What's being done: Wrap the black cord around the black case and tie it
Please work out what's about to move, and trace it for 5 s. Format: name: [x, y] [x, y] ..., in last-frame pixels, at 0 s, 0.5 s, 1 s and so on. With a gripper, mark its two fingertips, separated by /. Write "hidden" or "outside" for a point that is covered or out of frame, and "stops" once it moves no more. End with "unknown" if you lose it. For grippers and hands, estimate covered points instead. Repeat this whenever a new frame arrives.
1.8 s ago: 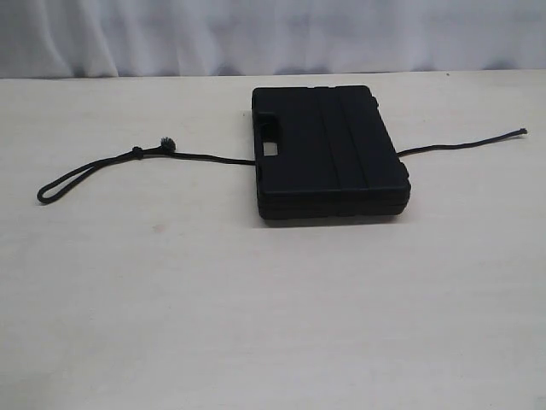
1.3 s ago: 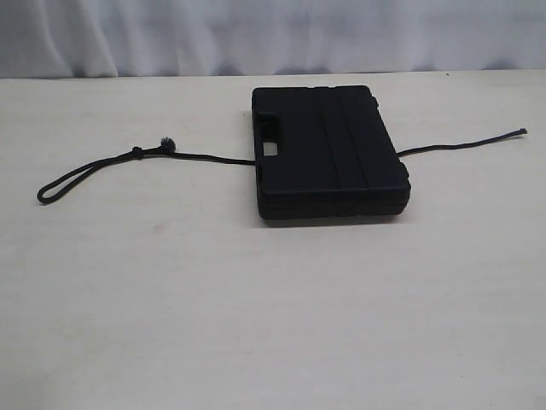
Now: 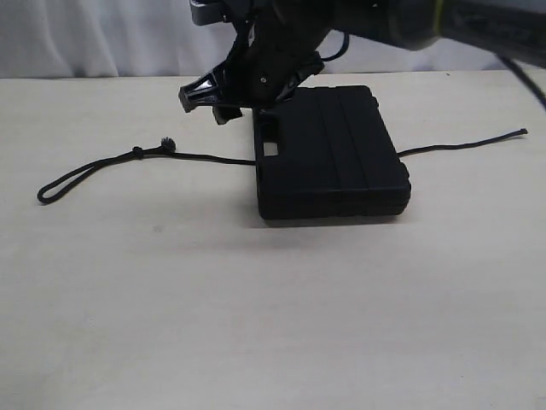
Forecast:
black plastic case: [328, 151] [328, 151] [328, 151] [328, 151] [328, 151] [328, 151] [330, 151] [334, 146] [334, 140] [331, 139] [339, 132]
robot's right gripper: [218, 118]/[255, 106] [235, 141]/[268, 130] [240, 146]/[272, 133] [247, 160]/[270, 150] [248, 159]/[270, 150] [251, 159]/[271, 151] [254, 159]/[269, 153] [263, 148]/[274, 144] [263, 114]/[279, 109] [273, 81]/[291, 74] [306, 73]/[324, 69]

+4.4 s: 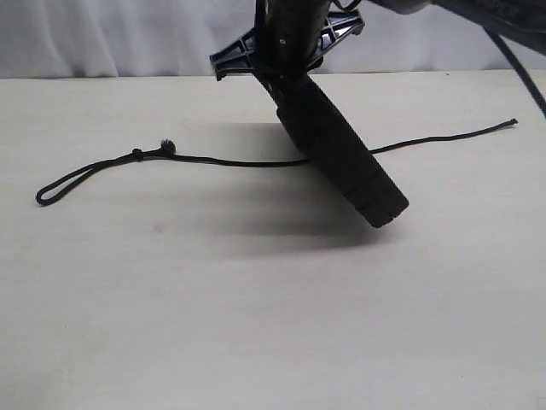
black plastic case: [331, 140] [333, 134] [364, 121] [369, 121] [363, 121] [351, 121] [362, 120] [375, 120] [373, 120] stops
robot's left gripper: outside outside outside outside outside outside outside outside outside outside [85, 113]/[124, 117]
robot's right gripper: [272, 82]/[290, 75] [296, 76]/[315, 72] [356, 67]/[373, 63] [366, 72]/[383, 66] [361, 73]/[378, 67] [324, 74]/[342, 76] [355, 78]/[373, 78] [375, 77]/[393, 75] [367, 79]/[385, 76] [366, 79]/[383, 77] [361, 81]/[378, 78]

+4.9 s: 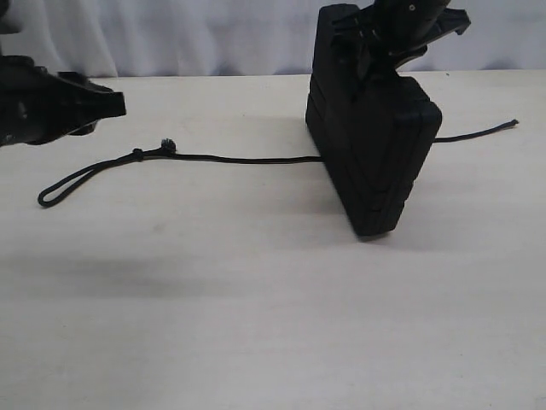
black cord with loop: [269, 161] [269, 161] [269, 161] [274, 161] [303, 171] [328, 180] [334, 181] stops
robot's left gripper: [82, 105]/[114, 105] [101, 150]/[127, 171] [120, 147]/[142, 162] [137, 154]/[151, 163] [211, 190]/[218, 188] [228, 212]/[252, 213] [218, 163]/[218, 188] [243, 202]/[214, 225] [236, 214]/[216, 228] [272, 201]/[244, 220] [264, 201]/[235, 219]

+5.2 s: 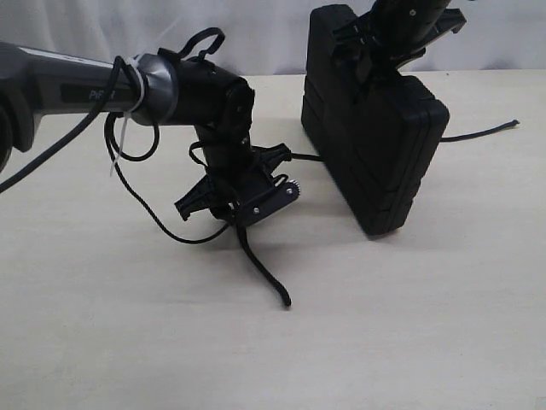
black cord with loop: [334, 180] [343, 173] [348, 163] [352, 138] [343, 124] [346, 130] [347, 129] [347, 127] [348, 124] [351, 123] [356, 120]
robot's left gripper: [262, 207]/[233, 224] [252, 210]/[246, 218] [257, 188]/[258, 196] [274, 115]/[277, 120] [250, 89]/[256, 90] [261, 123]/[266, 125] [280, 133]/[286, 136] [255, 128]/[261, 134] [275, 88]/[280, 97] [256, 73]/[258, 84] [247, 54]/[249, 65]

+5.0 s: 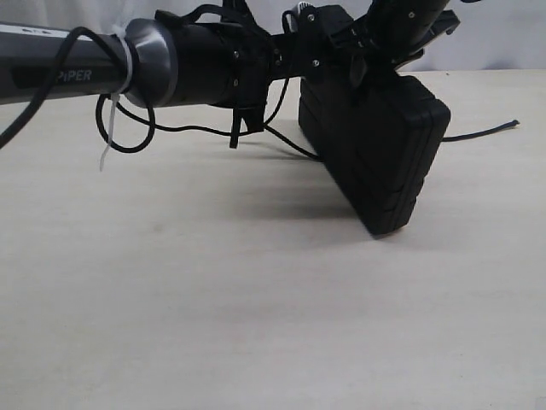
robot's left gripper: [247, 54]/[249, 65] [250, 55]/[252, 67] [266, 90]/[266, 101] [269, 89]/[269, 100] [270, 89]/[269, 100] [270, 89]/[269, 100] [270, 89]/[270, 100] [270, 89]/[270, 100] [284, 94]/[283, 105] [289, 95]/[288, 106] [289, 95]/[288, 106]
robot's right gripper: [353, 87]/[375, 82] [340, 89]/[369, 82] [334, 89]/[364, 83] [348, 90]/[377, 82] [353, 77]/[384, 69] [353, 75]/[384, 66] [361, 62]/[392, 53] [386, 54]/[389, 53] [385, 55]/[388, 54] [369, 61]/[372, 60] [389, 64]/[392, 63]

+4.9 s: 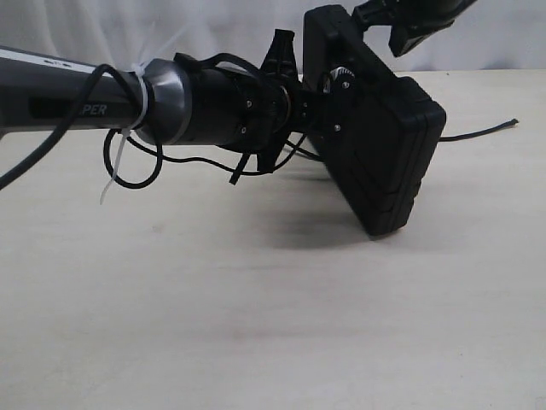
black cord with loop: [360, 126] [359, 125] [358, 125] [358, 125] [356, 127] [352, 129] [350, 131] [349, 131] [348, 135] [345, 141] [339, 155]
robot's left gripper: [289, 95]/[288, 106] [295, 95]/[293, 106] [270, 83]/[267, 94] [280, 80]/[277, 91] [282, 94]/[279, 105] [285, 93]/[288, 128] [294, 113]/[295, 115] [295, 109]/[296, 111] [282, 139]/[283, 141] [289, 139]/[289, 140] [270, 173]/[273, 181]
robot's right gripper: [394, 52]/[398, 51] [375, 69]/[378, 68] stops

